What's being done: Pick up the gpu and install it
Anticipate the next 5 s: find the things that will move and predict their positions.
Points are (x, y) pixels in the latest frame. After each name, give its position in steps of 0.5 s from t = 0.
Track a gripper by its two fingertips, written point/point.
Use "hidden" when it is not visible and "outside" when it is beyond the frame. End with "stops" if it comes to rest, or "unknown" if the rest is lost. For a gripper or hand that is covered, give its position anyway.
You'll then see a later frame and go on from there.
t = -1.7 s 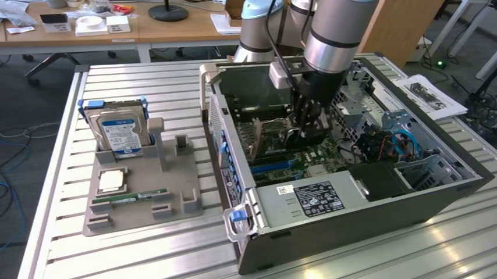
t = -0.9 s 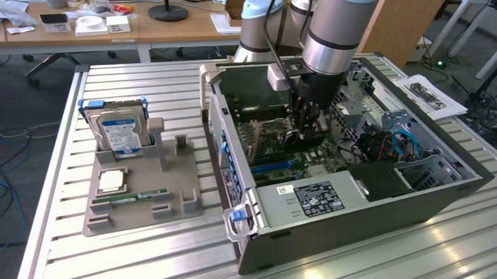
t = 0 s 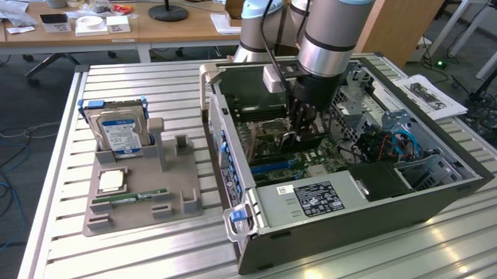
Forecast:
graphics card: (284, 139) (282, 140) (281, 141) (280, 141) (279, 142) (278, 143) (276, 144) stops
gripper: (292, 139)/(295, 145) (289, 140)/(292, 146) (288, 140)/(291, 146) (287, 140)/(290, 146) (286, 140)/(289, 147) (285, 141)/(288, 147) (284, 143)/(287, 149) (283, 145)/(286, 151) stops

